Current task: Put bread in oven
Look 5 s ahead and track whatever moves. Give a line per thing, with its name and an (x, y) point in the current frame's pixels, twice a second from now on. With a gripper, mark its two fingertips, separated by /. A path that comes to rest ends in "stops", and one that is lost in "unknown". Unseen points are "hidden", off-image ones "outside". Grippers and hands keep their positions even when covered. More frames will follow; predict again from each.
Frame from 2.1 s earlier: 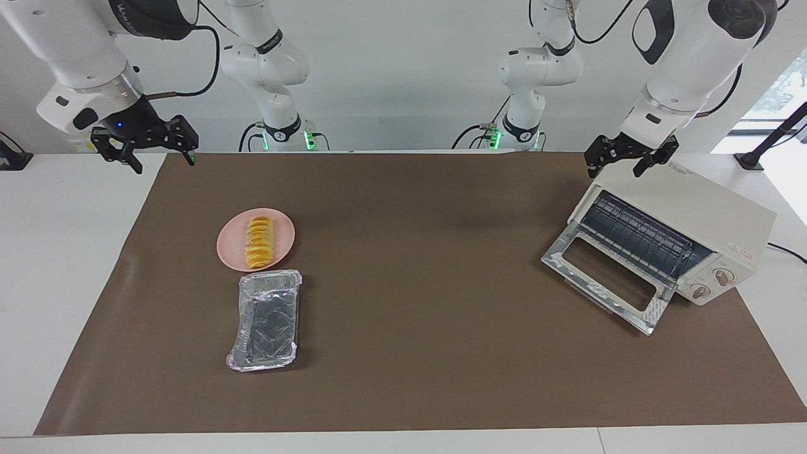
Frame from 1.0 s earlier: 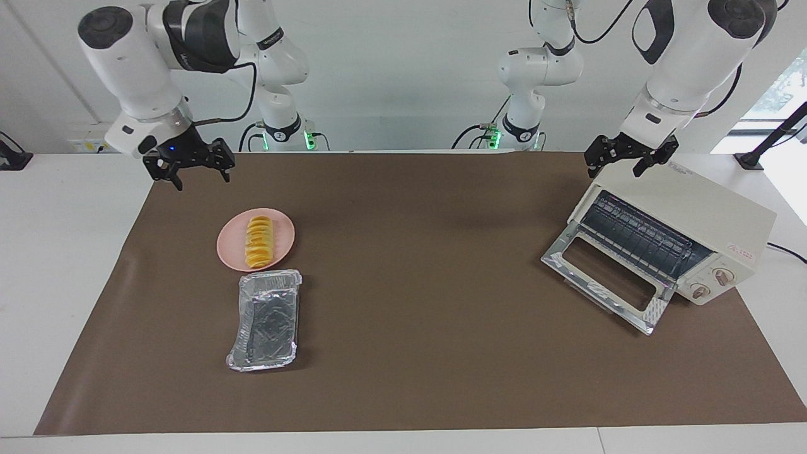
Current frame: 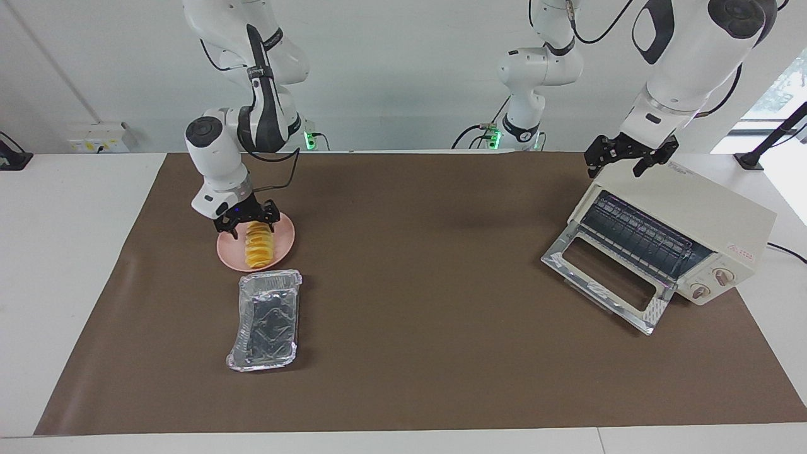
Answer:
yellow ridged bread loaf: (258, 241) (258, 242) (256, 243) (246, 249) (242, 279) (256, 310) (264, 332) (267, 330) stops
robot's right gripper: (237, 236)/(271, 230) (241, 239)/(269, 234) (253, 239)/(260, 238) (240, 233)/(244, 232) (235, 257)/(239, 256) (253, 301)/(258, 300) (260, 318)/(264, 317) (261, 316)/(270, 314) (229, 309)/(269, 303) (209, 318)/(250, 313) (224, 324)/(245, 321)

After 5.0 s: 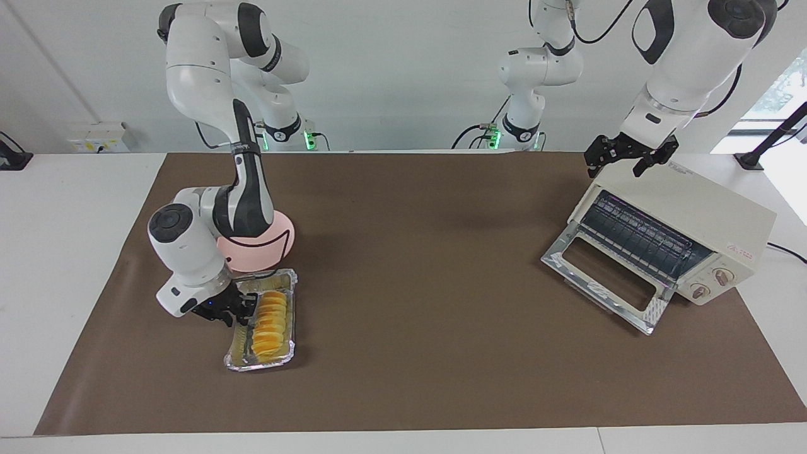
yellow ridged bread loaf: (269, 324) (268, 321) (308, 296) (431, 257) (444, 256) (443, 258) (440, 260) (440, 260) (440, 260) (440, 260) (490, 268)
aluminium foil tray: (262, 320) (264, 318) (307, 291) (435, 252) (447, 252) (446, 253) (442, 255) (441, 255) (441, 255) (442, 255) (492, 263)
robot's left gripper: (595, 174)/(637, 172) (595, 174)/(637, 172) (595, 174)/(637, 172) (595, 174)/(637, 172) (595, 174)/(637, 172) (595, 174)/(637, 172) (560, 179)/(602, 179) (437, 226)/(474, 225) (399, 244)/(430, 242) (414, 251)/(418, 251) (433, 254)/(433, 253)
robot's right gripper: (226, 324)/(245, 322) (237, 320)/(237, 320) (279, 288)/(280, 288) (398, 253)/(399, 253) (420, 253)/(421, 253) (411, 253)/(426, 252) (343, 245)/(382, 246) (243, 242)/(286, 234) (198, 179)/(242, 171) (175, 173)/(221, 168) (166, 173)/(211, 169)

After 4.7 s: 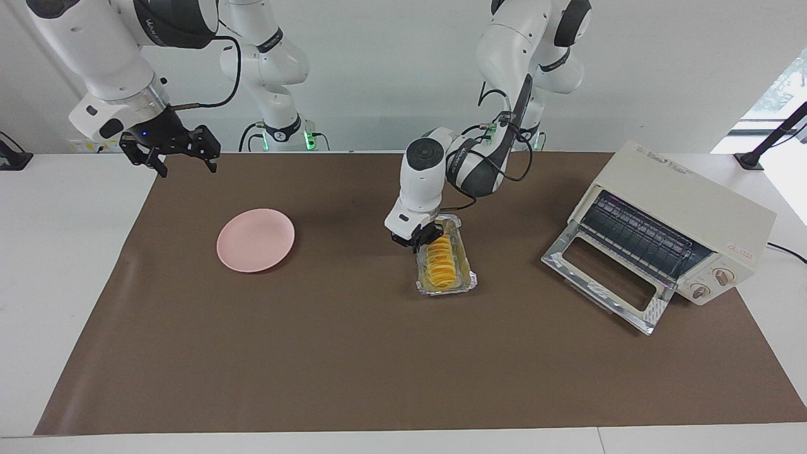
yellow ridged bread loaf: (440, 260) (537, 276) (617, 270) (633, 255) (638, 241) stops
aluminium foil tray: (443, 255) (538, 271) (617, 268) (632, 253) (638, 240) stops
robot's left gripper: (416, 251)/(417, 251) (488, 262)/(488, 262) (600, 272)/(600, 272) (626, 256)/(626, 256) (623, 246)/(624, 245) (623, 257)/(633, 241) (631, 269)/(658, 245) (625, 215)/(668, 210) (607, 178)/(649, 179) (601, 176)/(643, 178) (600, 176)/(642, 178)

